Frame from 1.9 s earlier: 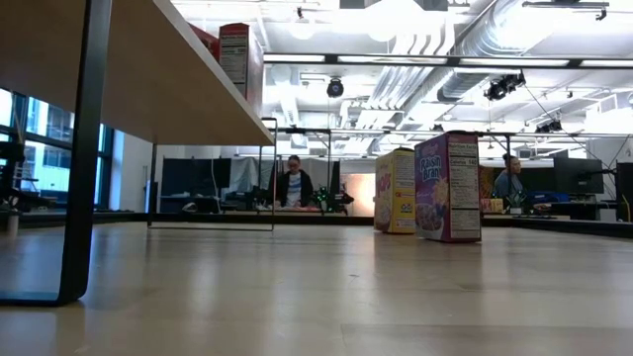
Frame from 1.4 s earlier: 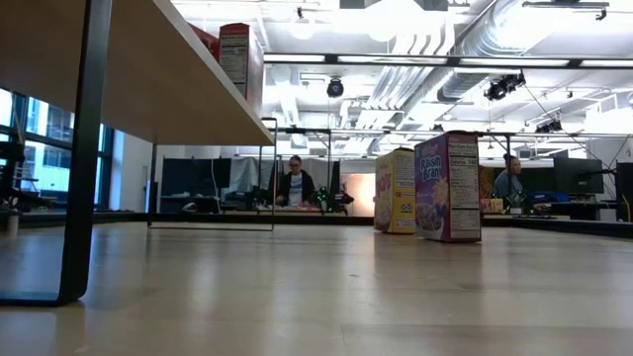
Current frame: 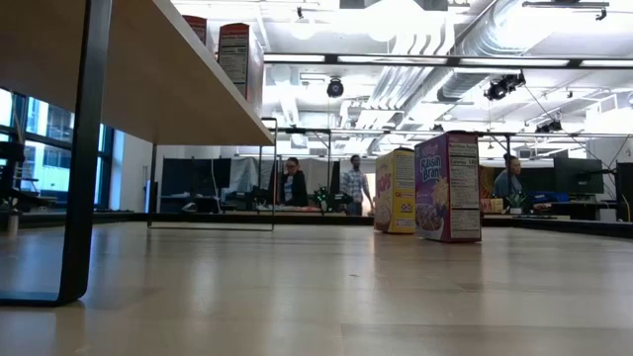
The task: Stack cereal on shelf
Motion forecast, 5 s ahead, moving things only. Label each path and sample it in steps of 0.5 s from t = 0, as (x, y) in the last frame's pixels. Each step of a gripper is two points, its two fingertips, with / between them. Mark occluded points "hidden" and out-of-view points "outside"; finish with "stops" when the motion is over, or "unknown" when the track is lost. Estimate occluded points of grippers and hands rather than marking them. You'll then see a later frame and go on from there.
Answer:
robot's left gripper: (173, 44)/(173, 44) outside (177, 44)/(177, 44) (189, 57)/(189, 57) (189, 48)/(189, 48) outside outside stops
robot's right gripper: outside outside outside outside outside outside (471, 74)/(492, 81) (430, 117)/(453, 128) (412, 132)/(436, 143) (411, 132)/(435, 140) (403, 115)/(426, 124)

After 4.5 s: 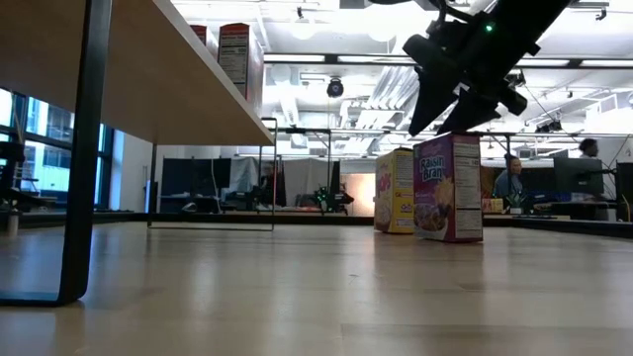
purple Raisin Bran cereal box: (448, 188) (448, 188) (448, 188) (448, 188) (448, 188) (447, 188) (434, 157) (360, 53) (308, 3) (300, 1) (302, 2)
robot's right gripper: (411, 132)/(435, 140) (403, 115)/(426, 124) (405, 117)/(427, 124) (405, 119)/(438, 130) (411, 156)/(446, 161) (416, 168)/(446, 171) (425, 155)/(440, 156) outside/(360, 13) outside outside outside

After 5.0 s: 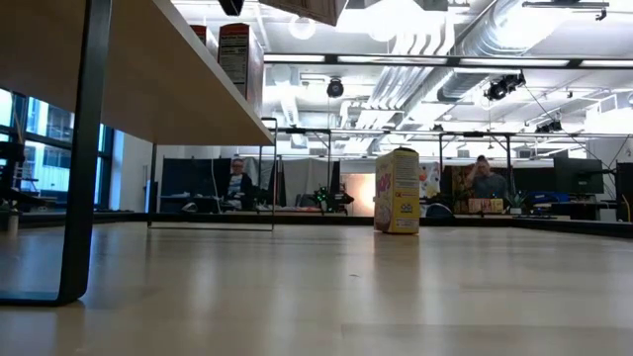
purple Raisin Bran cereal box: (302, 2) (295, 1) hidden hidden hidden (172, 3) (198, 16) (198, 19) (198, 22) (197, 25) (192, 28)
robot's left gripper: outside outside outside outside outside outside (184, 10)/(193, 1) (187, 13)/(197, 5) (185, 6)/outside outside outside

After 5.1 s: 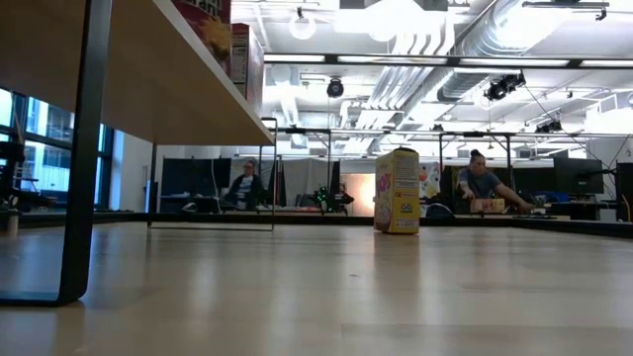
purple Raisin Bran cereal box: (191, 29) (192, 29) (193, 28) (197, 27) (200, 26) (201, 27) stops
robot's left gripper: outside (141, 12)/(141, 12) (165, 49)/(165, 49) (158, 49)/(158, 49) (174, 56)/(174, 56) (185, 48)/(185, 48) (205, 60)/(205, 60) outside outside outside outside
robot's right gripper: outside outside outside outside outside outside outside outside outside/(433, 14) outside/(580, 28) outside

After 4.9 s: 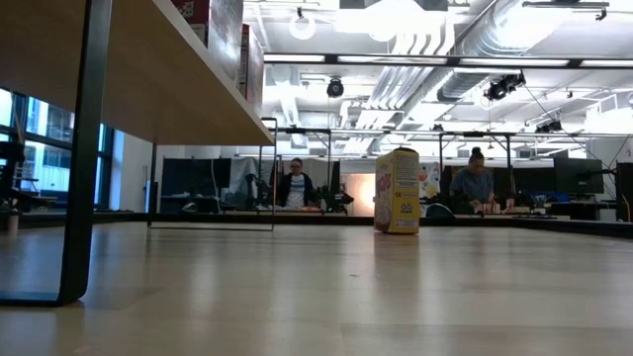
robot's right gripper: outside outside outside outside outside outside outside outside outside outside (548, 39)/(557, 47)

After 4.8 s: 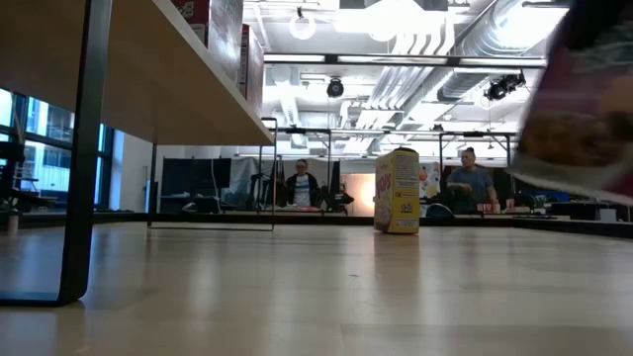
purple Raisin Bran cereal box: (596, 104) (542, 68) (488, 33) (491, 37) (494, 41) (494, 41) (510, 31) hidden hidden hidden hidden
robot's right gripper: (581, 42)/(593, 52) (494, 4)/(501, 11) outside outside/(493, 3) outside/(492, 2) outside/(492, 3) outside outside outside outside outside

